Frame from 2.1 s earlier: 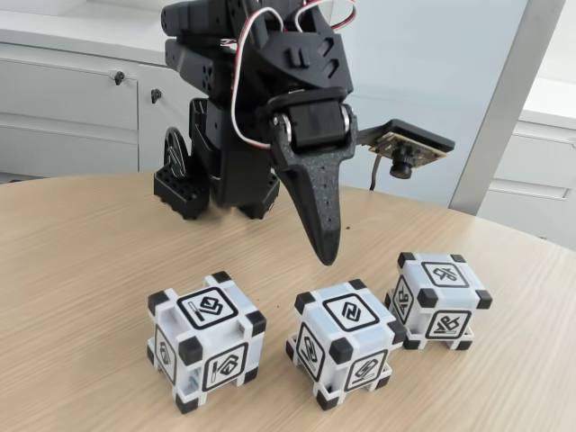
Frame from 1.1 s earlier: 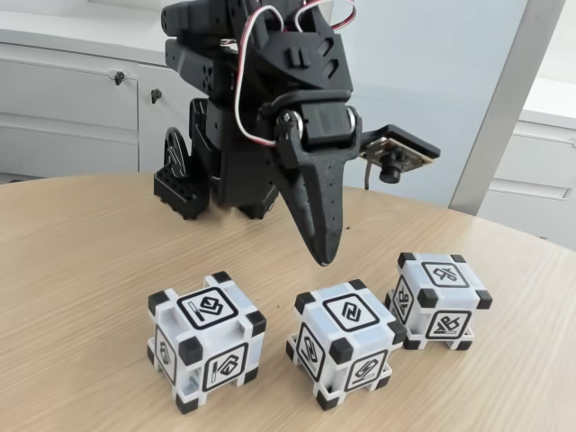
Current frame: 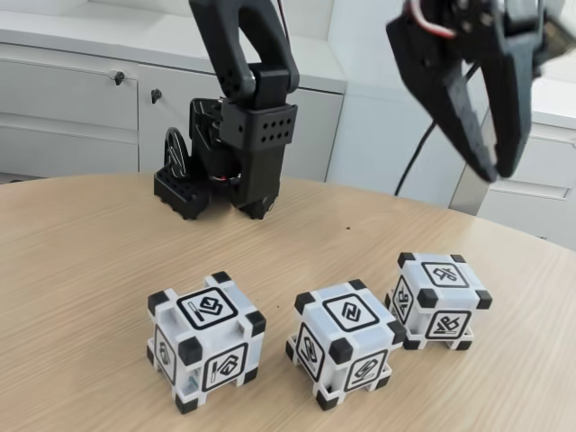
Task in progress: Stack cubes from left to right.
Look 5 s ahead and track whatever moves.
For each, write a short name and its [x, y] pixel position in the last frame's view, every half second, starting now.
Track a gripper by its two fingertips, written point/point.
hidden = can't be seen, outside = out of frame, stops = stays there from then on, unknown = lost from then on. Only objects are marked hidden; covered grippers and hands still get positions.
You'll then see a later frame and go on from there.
white cube with black corners and crossed symbol: [438, 300] [438, 300] [438, 300] [438, 300] [438, 300] [438, 300] [438, 300] [439, 301] [439, 299] [438, 296] [419, 269]
black robot gripper: [491, 181]/[507, 177] [491, 185]/[508, 179] [488, 190]/[574, 154] [475, 211]/[562, 217] [446, 251]/[515, 295] [466, 228]/[543, 260] [447, 244]/[517, 290] [425, 259]/[482, 322] [415, 267]/[466, 326] [405, 275]/[450, 330] [380, 254]/[420, 300]

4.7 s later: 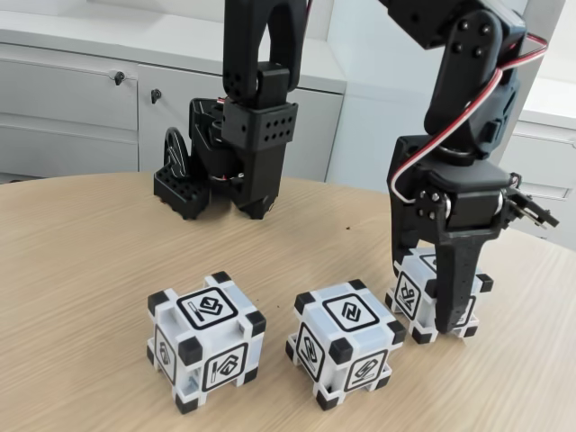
white cube with black corners and crossed symbol: [438, 295] [407, 251] [375, 207] [326, 186] [267, 210] [238, 233] [226, 233] [195, 231] [193, 242] [232, 246] [236, 246]
black robot gripper: [401, 278]/[444, 332] [366, 238]/[404, 279] [331, 198]/[364, 226] [285, 178]/[305, 202] [237, 197]/[238, 228] [215, 216]/[208, 250] [206, 216]/[196, 251] [182, 213]/[160, 247] [181, 224]/[159, 262] [212, 228]/[203, 266] [215, 228]/[208, 267]

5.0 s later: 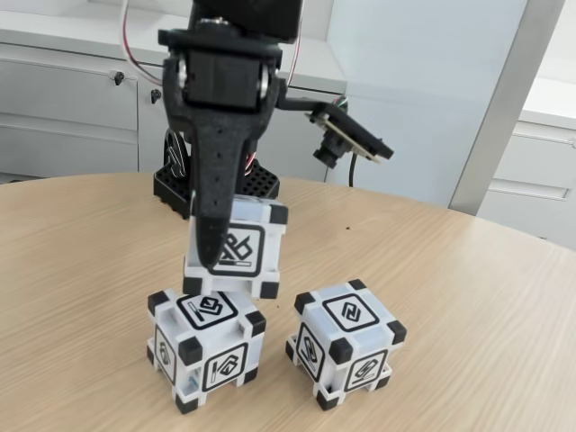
white cube with black corners and crossed symbol: [236, 246] [220, 246] [197, 267] stops
black robot gripper: [215, 228]/[208, 267] [203, 228]/[192, 266] [203, 228]/[191, 267] [203, 228]/[189, 261] [227, 225]/[253, 257] [288, 206]/[382, 211] [317, 223]/[446, 230] [308, 264]/[426, 311] [299, 293]/[399, 367] [303, 298]/[383, 371] [307, 303]/[368, 375]

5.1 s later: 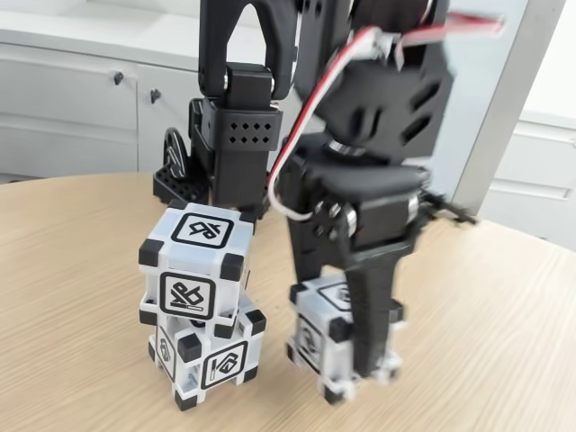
white cube with black corners and paperclip symbol: [345, 335] [408, 260] [359, 167] [261, 82] [256, 94] [251, 102] [229, 126] [206, 150] [197, 172] [194, 189] [192, 195]
black robot gripper: [308, 304]/[364, 375] [360, 239]/[439, 295] [311, 157]/[371, 194] [242, 75]/[248, 82] [237, 85]/[244, 105] [232, 93]/[243, 114] [215, 116]/[217, 140] [198, 140]/[191, 166] [192, 161]/[179, 194] [194, 171]/[190, 208] [195, 139]/[202, 143]

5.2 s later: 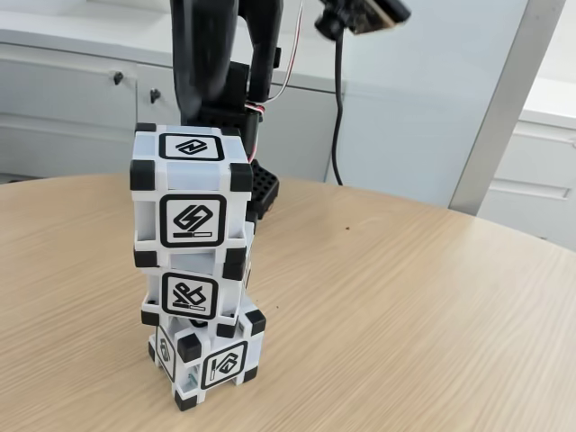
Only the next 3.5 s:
black robot gripper: [194, 117]/[205, 98] [262, 114]/[271, 103] [330, 111]/[337, 108] [343, 67]/[349, 58] [329, 125]/[337, 118] [308, 220]/[315, 215] [296, 251]/[303, 248] [298, 251]/[303, 248]

